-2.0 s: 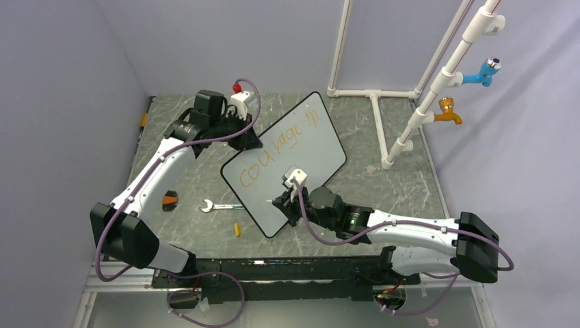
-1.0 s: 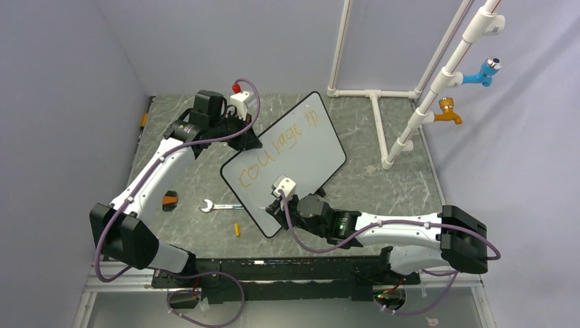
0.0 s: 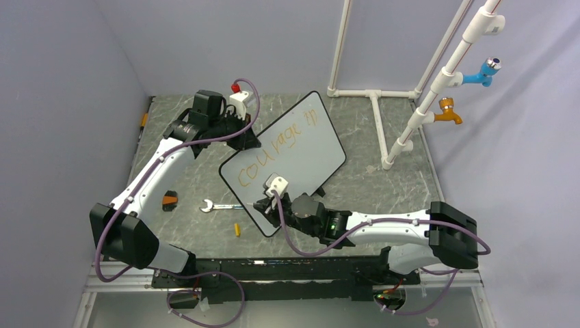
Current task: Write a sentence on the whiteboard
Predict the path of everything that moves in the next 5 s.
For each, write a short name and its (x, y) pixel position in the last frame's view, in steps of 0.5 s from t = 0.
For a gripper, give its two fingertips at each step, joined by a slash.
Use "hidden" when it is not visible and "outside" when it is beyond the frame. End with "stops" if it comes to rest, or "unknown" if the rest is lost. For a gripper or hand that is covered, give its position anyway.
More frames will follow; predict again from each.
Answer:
white marker pen: (257, 206) (260, 204) (269, 207) (266, 212) (267, 206) (262, 202) (257, 210) (261, 211) (270, 212) (277, 206) (276, 194)
robot's right gripper: (255, 204)/(256, 202) (257, 201)/(259, 199) (266, 206)/(268, 203) (264, 211)/(265, 209) (267, 202)/(269, 200) (260, 199)/(262, 197) (253, 208)/(255, 206) (259, 208)/(261, 207) (269, 210)/(271, 208) (275, 198)/(277, 197) (274, 190)/(276, 189)

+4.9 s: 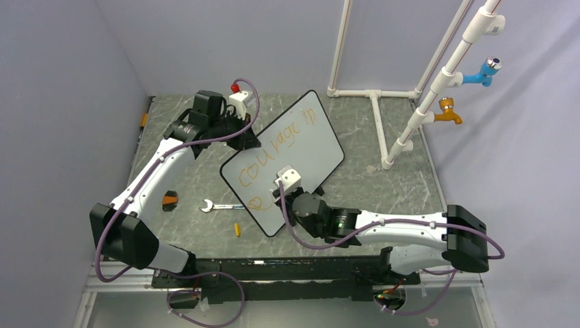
white marker pen: (276, 195) (276, 189) (283, 195) (283, 186) (283, 181) (297, 179) (293, 182) (291, 183) (291, 182) (291, 175) (290, 174)
robot's right gripper: (274, 192)/(276, 190) (275, 186)/(277, 184) (281, 193)/(283, 191) (280, 183)/(283, 182) (281, 178)/(283, 177) (295, 177)/(297, 176) (291, 181)/(293, 180) (288, 182)/(290, 181) (288, 181)/(290, 180) (290, 172)/(292, 171) (287, 173)/(289, 172)

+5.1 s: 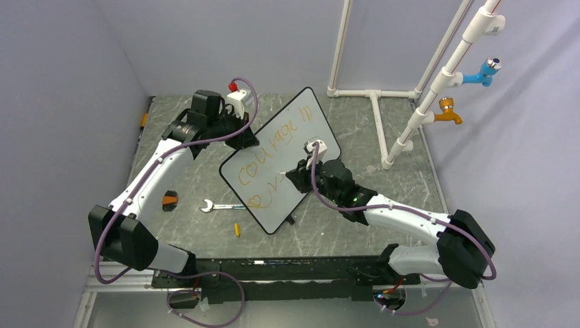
white marker pen: (289, 175) (290, 179) (293, 182) (295, 179) (296, 170) (295, 166) (297, 169) (299, 171) (296, 167) (297, 163) (300, 159)
robot's right gripper: (286, 174)/(288, 173) (288, 180)/(290, 179) (291, 181)/(293, 180) (294, 177)/(296, 176) (296, 170)/(298, 169) (292, 163)/(294, 162) (295, 168)/(297, 167) (297, 174)/(300, 173) (295, 167)/(297, 166) (296, 159)/(298, 158) (302, 152)/(304, 151)

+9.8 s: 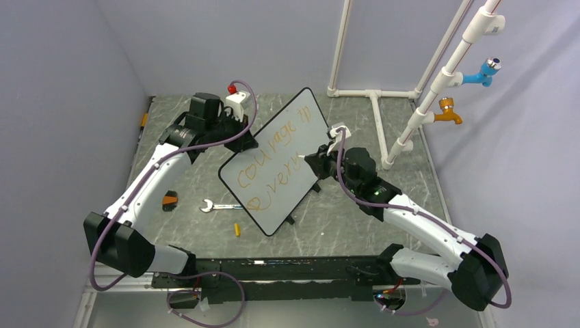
white marker pen: (307, 158) (308, 166) (302, 185) (296, 193) (291, 196) (289, 198) (295, 194) (296, 195) (292, 205) (290, 195) (298, 192)
robot's right gripper: (306, 157)/(308, 156) (310, 165)/(312, 164) (304, 189)/(305, 188) (293, 192)/(294, 191) (288, 195)/(290, 194) (288, 197)/(289, 196) (294, 193)/(295, 191) (294, 195)/(295, 194) (288, 207)/(290, 205) (287, 197)/(289, 196) (295, 191)/(297, 190)

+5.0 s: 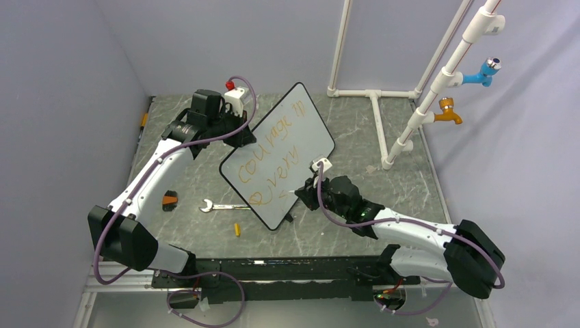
robot's right gripper: (296, 191)/(297, 190) (294, 190)/(296, 189) (295, 187)/(297, 186) (297, 182)/(299, 181) (295, 179)/(297, 178) (293, 180)/(295, 179) (294, 183)/(296, 182) (298, 190)/(300, 189) (300, 188)/(302, 186) (300, 181)/(302, 179) (299, 181)/(301, 180)

